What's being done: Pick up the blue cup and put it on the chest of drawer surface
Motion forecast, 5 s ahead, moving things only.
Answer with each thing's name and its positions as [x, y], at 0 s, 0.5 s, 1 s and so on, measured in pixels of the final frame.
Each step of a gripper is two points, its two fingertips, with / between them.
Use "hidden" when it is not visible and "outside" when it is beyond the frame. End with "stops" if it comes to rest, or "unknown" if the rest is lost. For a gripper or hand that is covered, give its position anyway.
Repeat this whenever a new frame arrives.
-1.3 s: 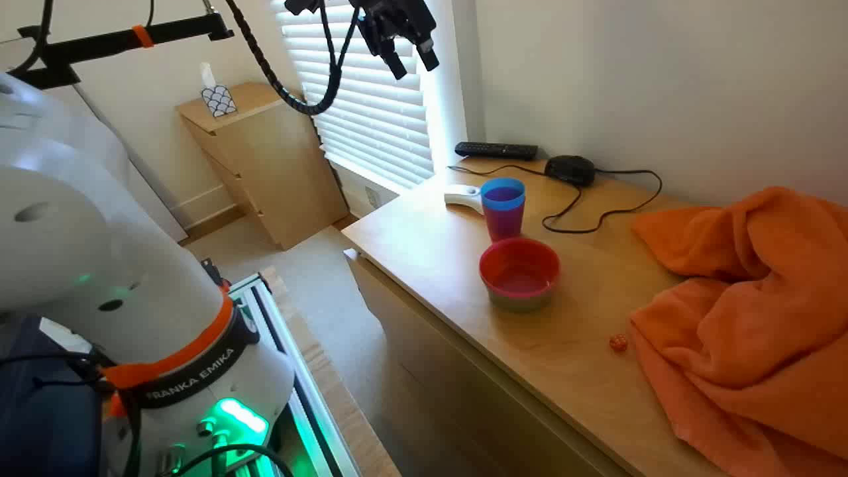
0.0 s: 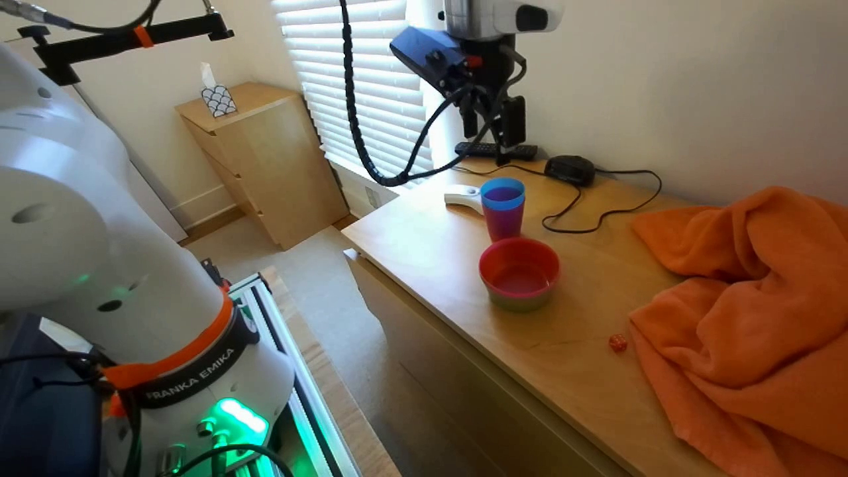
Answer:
blue plastic cup: [504, 208] [504, 208] [504, 208] [504, 208] [503, 208] [505, 204] [510, 192] [514, 170] [517, 149] [531, 142] [555, 152]
pink plastic cup: [504, 217] [504, 217] [504, 217] [504, 217] [504, 217] [506, 214] [511, 210] [516, 211] [520, 213] stops
black robot gripper: [472, 135]/[502, 163] [478, 151]/[509, 179] [484, 180]/[509, 207] [498, 190]/[514, 210] [502, 195]/[512, 208] [508, 194]/[513, 203] [515, 183]/[519, 191] [519, 160]/[523, 167] [524, 137]/[528, 144] [537, 130]/[541, 137] [561, 143]/[564, 150]

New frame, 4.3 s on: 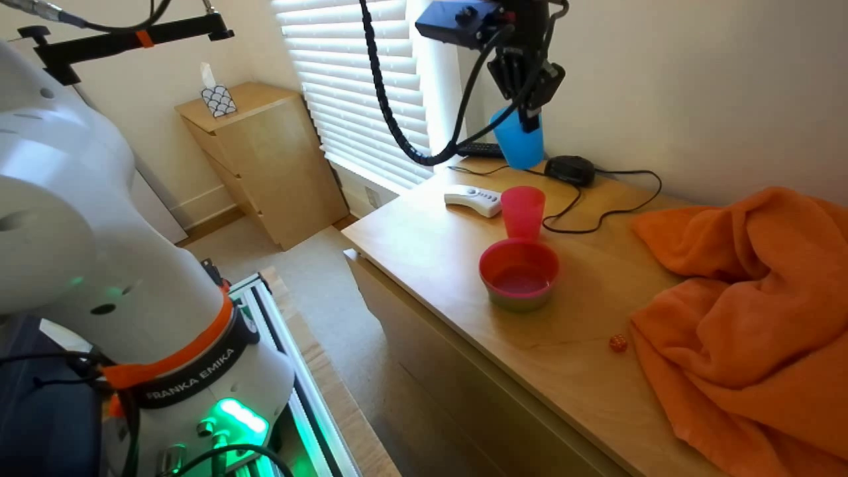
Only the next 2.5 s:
blue plastic cup: [519, 138] [544, 147] [568, 157] [586, 171] [588, 187] [588, 191]
black robot gripper: [526, 125]/[530, 131] [550, 137]/[553, 144] [574, 149]/[576, 157] [591, 165]/[592, 173] [596, 176]/[599, 188] [599, 174]/[607, 192]

